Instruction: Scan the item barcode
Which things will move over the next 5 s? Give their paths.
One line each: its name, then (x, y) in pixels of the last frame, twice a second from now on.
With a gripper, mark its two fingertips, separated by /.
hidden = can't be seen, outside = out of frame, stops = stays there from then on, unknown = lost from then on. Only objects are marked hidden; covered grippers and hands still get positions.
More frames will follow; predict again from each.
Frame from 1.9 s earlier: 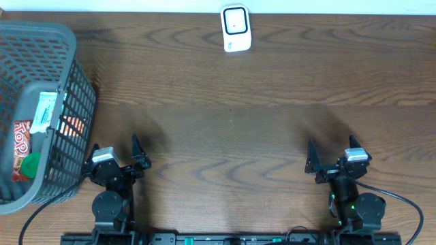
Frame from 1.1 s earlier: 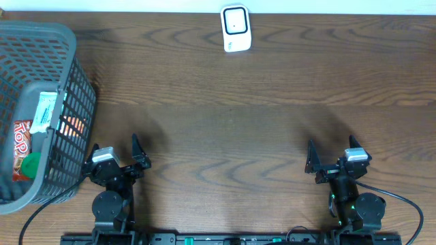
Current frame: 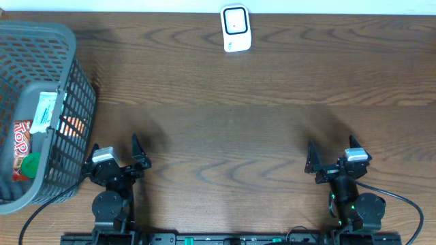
robot's left gripper: (98, 145)/(133, 136) (98, 145)/(133, 136) (97, 145)/(133, 136) (110, 139)/(146, 136) (167, 123)/(193, 138) (187, 87)/(200, 103) (67, 22)/(89, 16) outside/(17, 89) outside/(13, 115) outside/(28, 147) (16, 175)/(43, 147)

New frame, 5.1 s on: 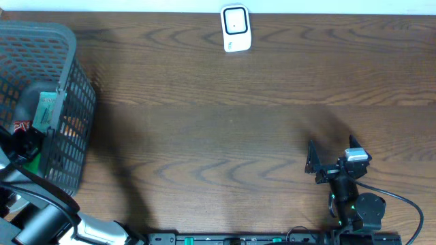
green-lidded jar: (33, 165) hidden hidden hidden hidden hidden (128, 38) (172, 61) hidden hidden hidden
robot's left gripper: (21, 178)/(48, 151) (37, 186)/(62, 159) (43, 187)/(65, 163) (46, 185)/(63, 166) (16, 167)/(35, 147) outside/(2, 86) (106, 56)/(125, 46) (180, 96)/(202, 103) (202, 120)/(215, 135) (199, 120)/(215, 142) (201, 95)/(220, 123)

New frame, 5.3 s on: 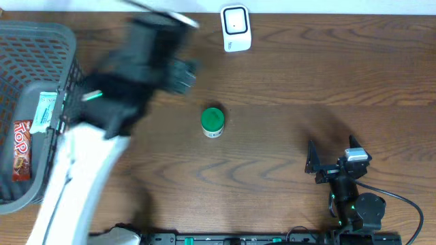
small orange box: hidden (72, 127) (72, 127) (72, 127) (64, 127) (47, 128) (33, 128) (53, 120) (75, 113) (78, 112) (79, 113)
robot's left gripper: (141, 45)/(183, 63) outside (31, 142)/(42, 108) (62, 142)/(75, 115) (71, 139)/(80, 118) (63, 150)/(72, 135) (13, 129)/(20, 109) (39, 98)/(47, 80) (18, 110)/(32, 68) (24, 118)/(43, 85) (46, 122)/(74, 103)

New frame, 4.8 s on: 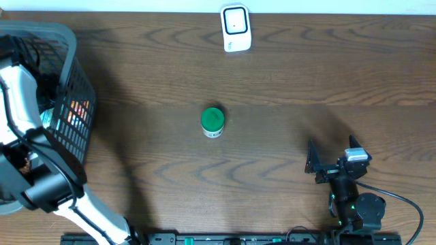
light teal packet: (48, 113) (48, 113) hidden (49, 112) (51, 112) (51, 112) (52, 112) (52, 112) (51, 111) (46, 103) (49, 80)
robot's left gripper: (39, 121)/(64, 97) (56, 122)/(85, 107) (58, 123)/(88, 109) (56, 118)/(87, 104) (57, 118)/(88, 104) (39, 117)/(71, 102) (35, 116)/(68, 106) (39, 110)/(72, 105) (50, 109)/(63, 107) (41, 111)/(54, 108) (30, 64)/(44, 57)

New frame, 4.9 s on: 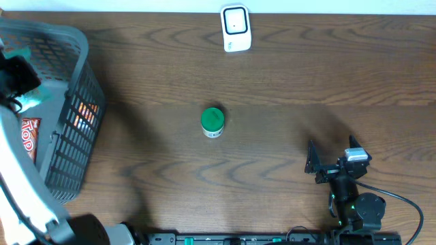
light teal packet: (26, 79) (139, 84) (253, 90) (268, 121) (271, 127) stops
robot's left gripper: (17, 75)/(32, 68) (151, 45)/(161, 44) (255, 87)/(263, 89) (270, 119)/(278, 120) (263, 105)/(284, 112) (183, 31)/(221, 45) outside/(16, 61) (41, 132)/(44, 95) (66, 127)/(71, 97) (72, 126)/(79, 98) (81, 122)/(89, 94)

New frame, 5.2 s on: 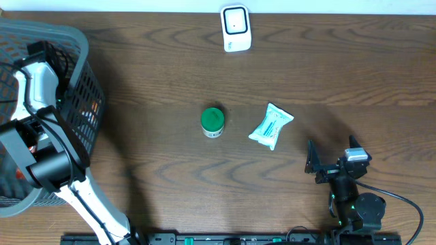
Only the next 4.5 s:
small orange box: (87, 115) (61, 118) (65, 102) (112, 57) (194, 61) (236, 85) (253, 93) (253, 85) (253, 80) (253, 80)
robot's left gripper: (81, 124)/(91, 96) (80, 130)/(88, 118) (28, 116)/(34, 102) (85, 52)/(94, 37) (218, 63)/(233, 57) (240, 96)/(249, 87) (247, 101)/(249, 84) (253, 96)/(256, 67) (196, 19)/outside (18, 80)/(64, 66)

